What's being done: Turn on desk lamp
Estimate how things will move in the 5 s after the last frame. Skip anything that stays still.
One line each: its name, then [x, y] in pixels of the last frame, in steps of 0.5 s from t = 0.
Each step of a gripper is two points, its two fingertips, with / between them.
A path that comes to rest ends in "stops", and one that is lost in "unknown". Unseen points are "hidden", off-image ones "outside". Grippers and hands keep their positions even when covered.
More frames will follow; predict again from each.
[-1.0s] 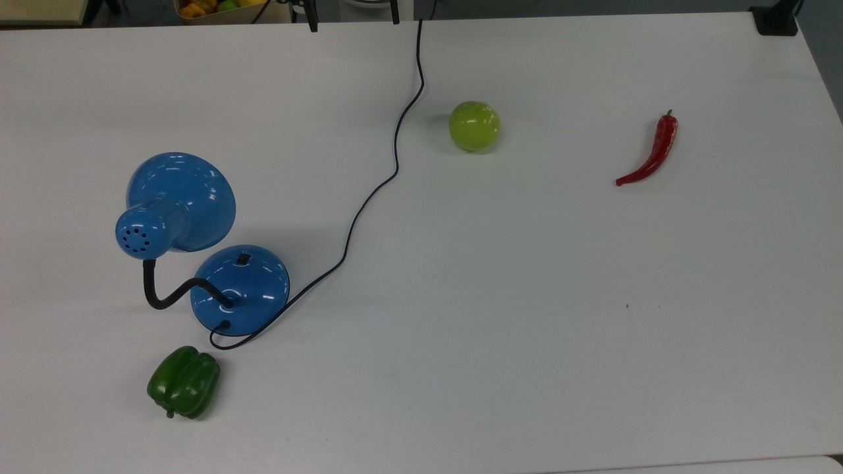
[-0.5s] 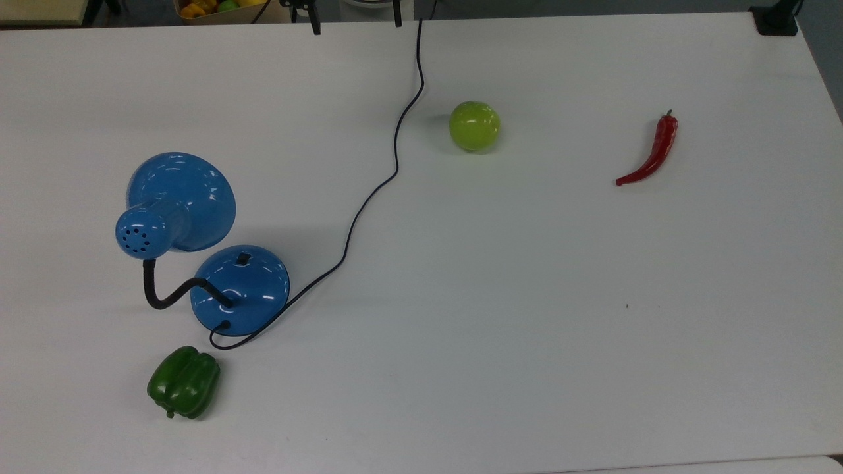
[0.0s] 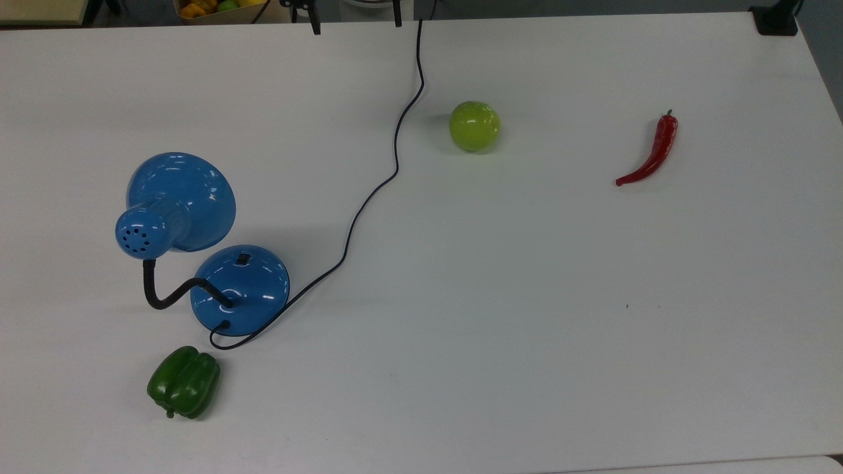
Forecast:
gripper: [318, 27]/[390, 19] [328, 31]/[383, 25] [351, 33]/[361, 32] [354, 37]/[355, 37] [317, 58]/[318, 58] [268, 121]/[269, 121] [262, 178]/[263, 178] [251, 212]/[252, 212] [242, 236]/[242, 236] [239, 252]/[240, 253] [241, 260]/[241, 260]

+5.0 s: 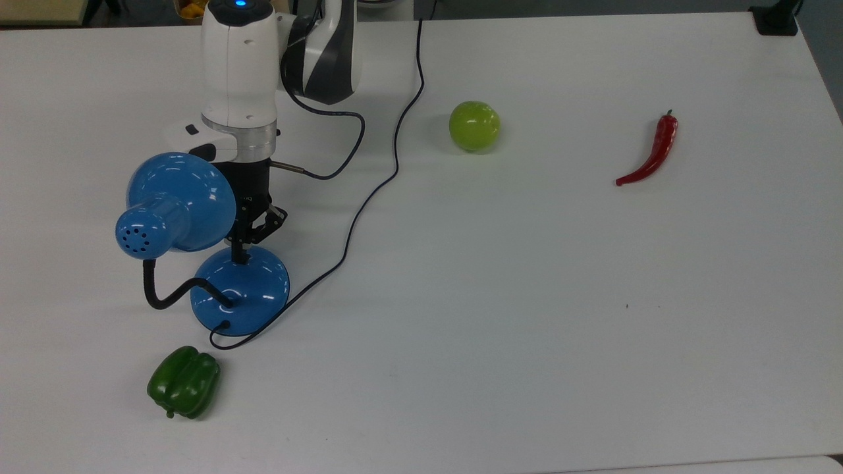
gripper: [240, 260]/[241, 261] [240, 262]/[240, 263] [240, 263]/[240, 263] [240, 263]/[240, 264] [240, 264]/[240, 264] [233, 251]/[233, 251] [255, 202]/[255, 202] [250, 115]/[286, 122] [257, 35]/[322, 45] [298, 10]/[367, 19] [296, 29]/[368, 23]

